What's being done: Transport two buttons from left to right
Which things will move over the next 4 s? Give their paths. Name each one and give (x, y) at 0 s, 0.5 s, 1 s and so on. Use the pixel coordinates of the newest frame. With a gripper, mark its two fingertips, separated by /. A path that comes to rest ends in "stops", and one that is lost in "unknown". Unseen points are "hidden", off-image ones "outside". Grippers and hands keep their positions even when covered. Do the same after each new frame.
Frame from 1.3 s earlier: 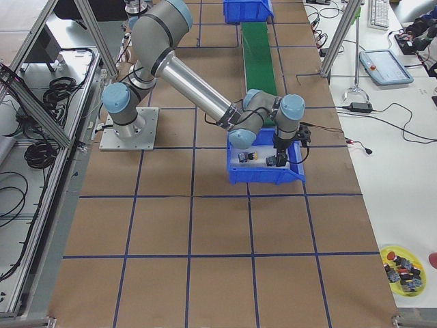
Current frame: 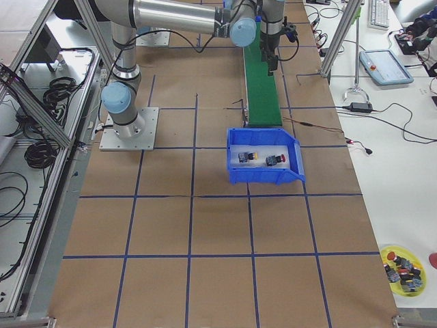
robot's right gripper: (264, 62)/(270, 75) (240, 46)/(242, 59) (221, 40)/(223, 53) (221, 40)/(222, 53) (223, 44)/(224, 57) stops

